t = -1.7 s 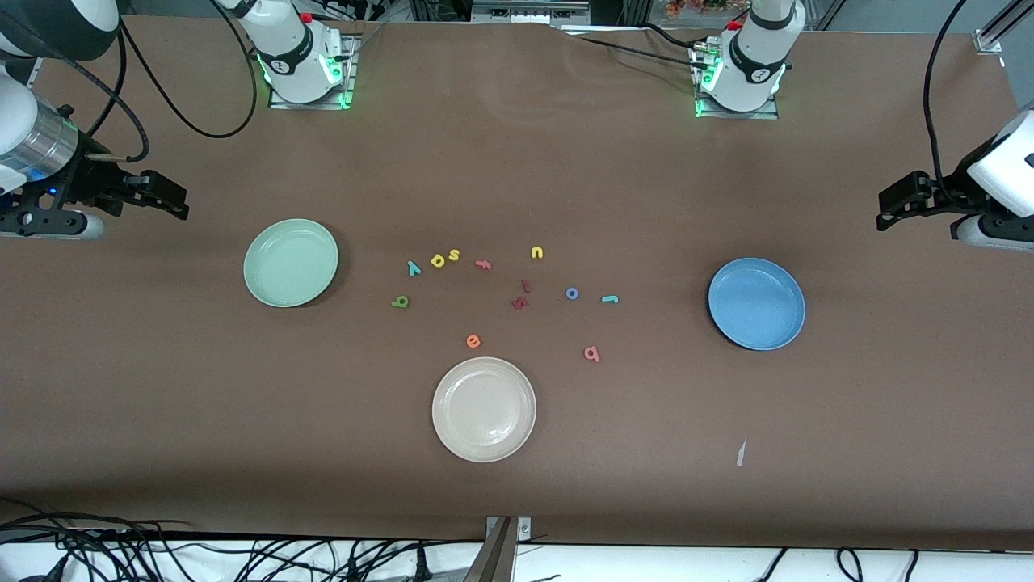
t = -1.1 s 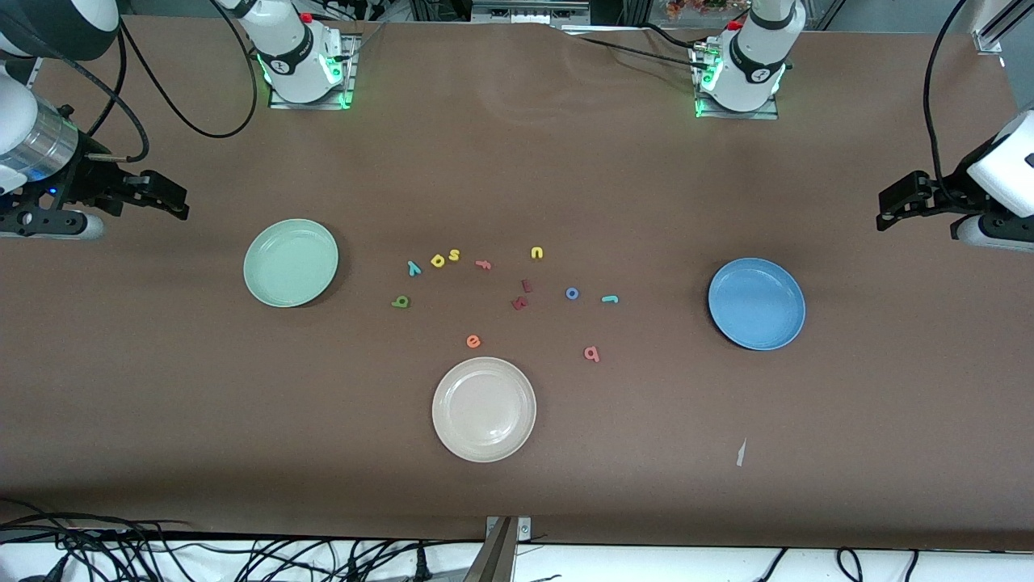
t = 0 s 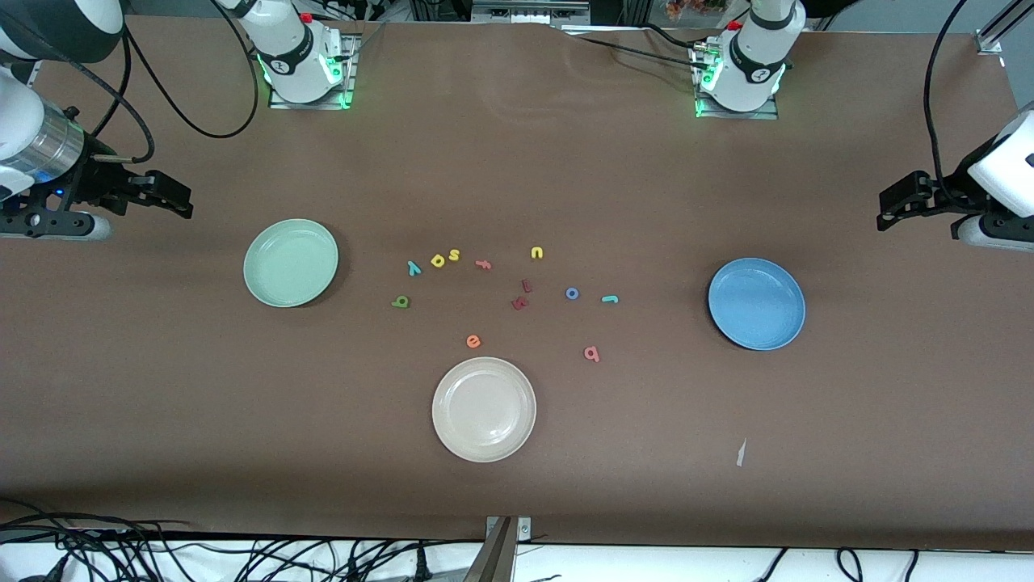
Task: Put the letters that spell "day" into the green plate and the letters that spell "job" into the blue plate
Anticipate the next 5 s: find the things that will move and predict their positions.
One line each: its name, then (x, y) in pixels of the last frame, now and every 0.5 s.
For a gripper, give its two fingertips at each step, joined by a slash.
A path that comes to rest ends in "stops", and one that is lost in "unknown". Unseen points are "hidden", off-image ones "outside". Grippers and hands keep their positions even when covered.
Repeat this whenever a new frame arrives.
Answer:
robot's left gripper: (880, 225)/(949, 233) (880, 225)/(949, 233) (878, 230)/(945, 237) (845, 249)/(906, 258) (778, 288)/(832, 299) (667, 311)/(715, 310) (606, 310)/(650, 305) (557, 288)/(597, 280) (555, 285)/(594, 277) (558, 286)/(590, 280) (557, 292)/(583, 287)
robot's right gripper: (129, 211)/(189, 213) (154, 223)/(214, 223) (249, 250)/(301, 259) (334, 263)/(372, 290) (402, 263)/(424, 291) (395, 261)/(415, 287) (395, 259)/(414, 285) (403, 260)/(418, 287) (410, 260)/(422, 286) (414, 270)/(420, 283) (383, 271)/(391, 284)

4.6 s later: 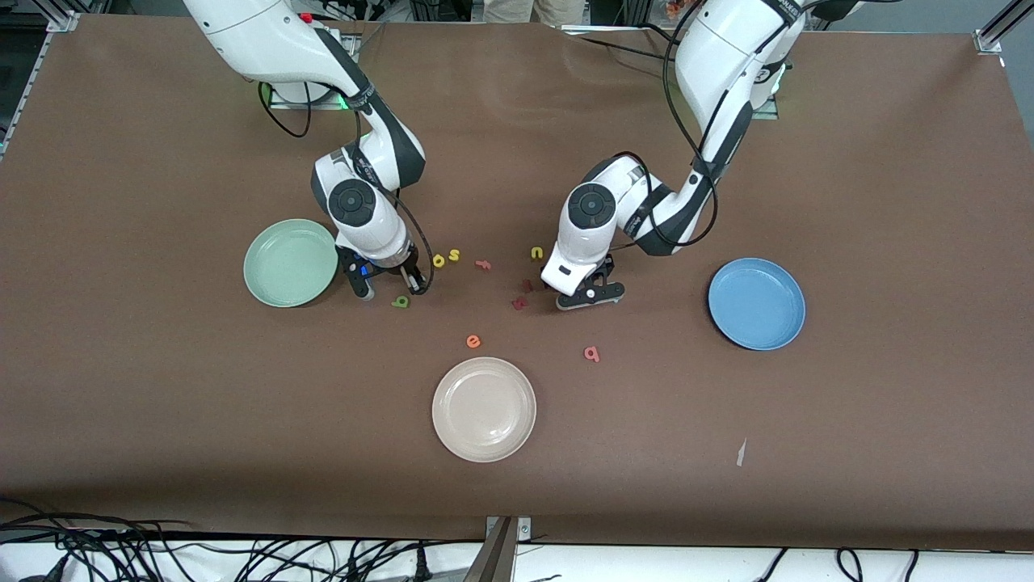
robot's left gripper: (558, 287)/(589, 280) (557, 293)/(582, 288) (560, 293)/(578, 289) (563, 292)/(575, 290) (575, 291)/(587, 288) (617, 301)/(631, 299) (685, 316)/(699, 317) (744, 327)/(758, 330) (748, 311)/(775, 317) (682, 303)/(727, 308) (609, 293)/(653, 290)
robot's right gripper: (414, 271)/(420, 283) (371, 272)/(380, 285) (304, 271)/(316, 282) (308, 255)/(320, 265) (303, 248)/(329, 269) (370, 242)/(397, 272) (415, 253)/(435, 279) (426, 251)/(444, 275) (431, 251)/(447, 272) (433, 254)/(445, 270) (437, 258)/(444, 267)

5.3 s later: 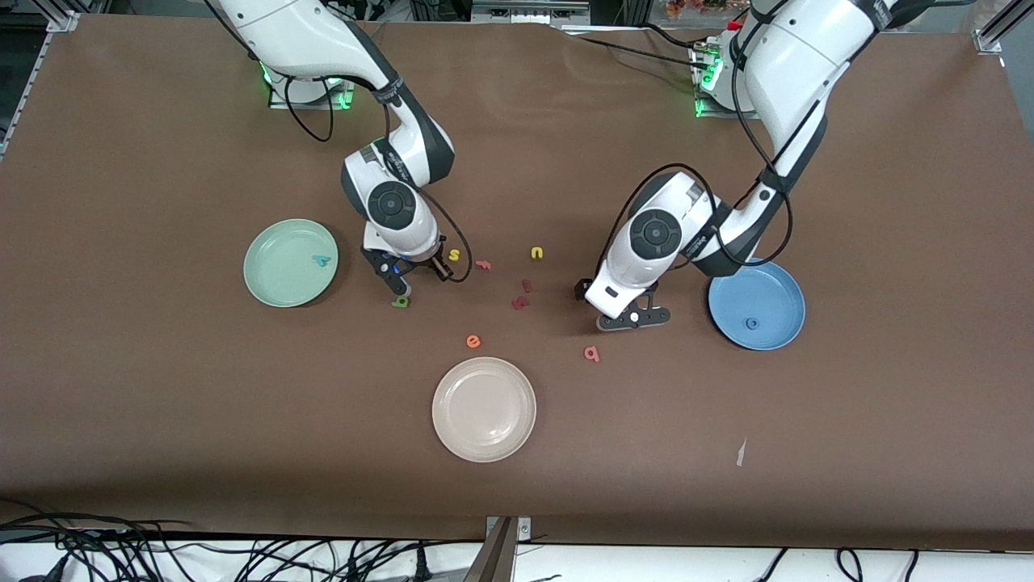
robot's right gripper: (432, 259)/(439, 268) (350, 260)/(360, 269) (296, 253)/(307, 259) (276, 244)/(295, 253) (308, 236)/(342, 261) (407, 234)/(432, 267) (409, 248)/(433, 282) (378, 285)/(403, 316) (388, 283)/(410, 311) (393, 288)/(412, 312) (399, 296)/(407, 307)

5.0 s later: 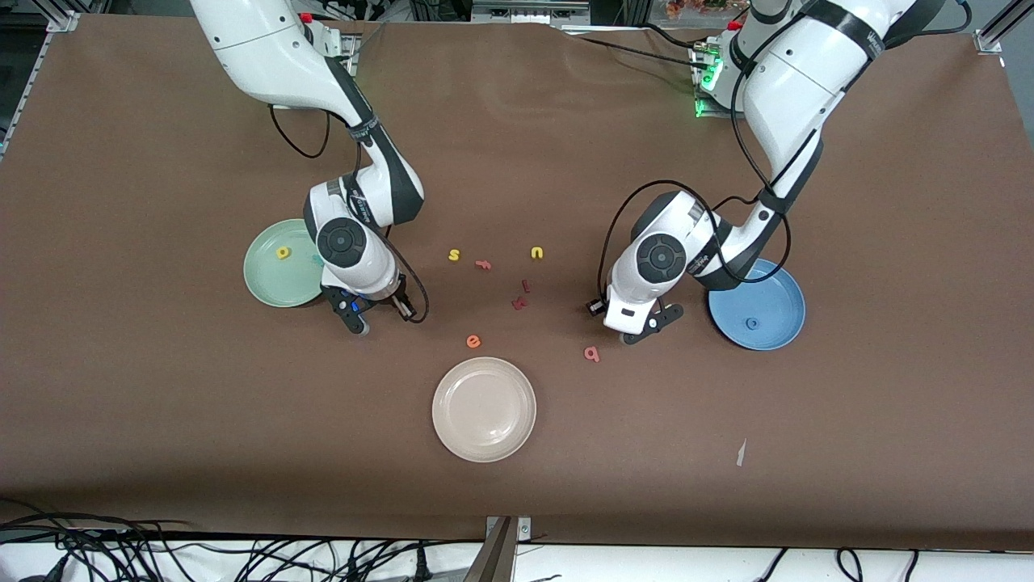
robot's left gripper: (601, 307)/(618, 297) (598, 311)/(617, 295) (606, 314)/(621, 286) (610, 318)/(616, 288) (612, 313)/(615, 284) (611, 313)/(613, 288) (612, 309)/(612, 294) (612, 305)/(613, 299) (636, 315)/(638, 309) (705, 318)/(710, 315) (745, 305)/(752, 305)
robot's right gripper: (399, 297)/(407, 307) (354, 283)/(363, 294) (281, 259)/(294, 270) (264, 228)/(295, 257) (249, 206)/(285, 232) (150, 204)/(206, 208) (135, 238)/(196, 237) (116, 236)/(178, 233) (101, 218)/(161, 215) stops

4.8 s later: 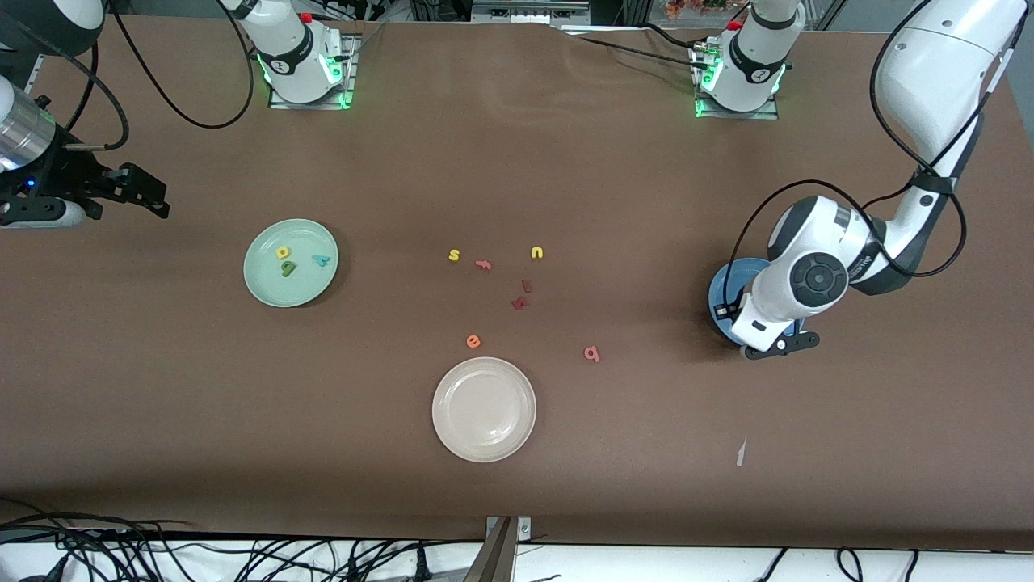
robot's left gripper: (733, 311)/(740, 310) (745, 308)/(770, 308) (662, 319)/(707, 324) (601, 346)/(644, 349) (578, 354)/(619, 349) (576, 354)/(605, 349) (583, 355)/(602, 351) (586, 356)/(599, 353) (619, 369)/(632, 366) (691, 358)/(705, 357) (735, 330)/(749, 331)

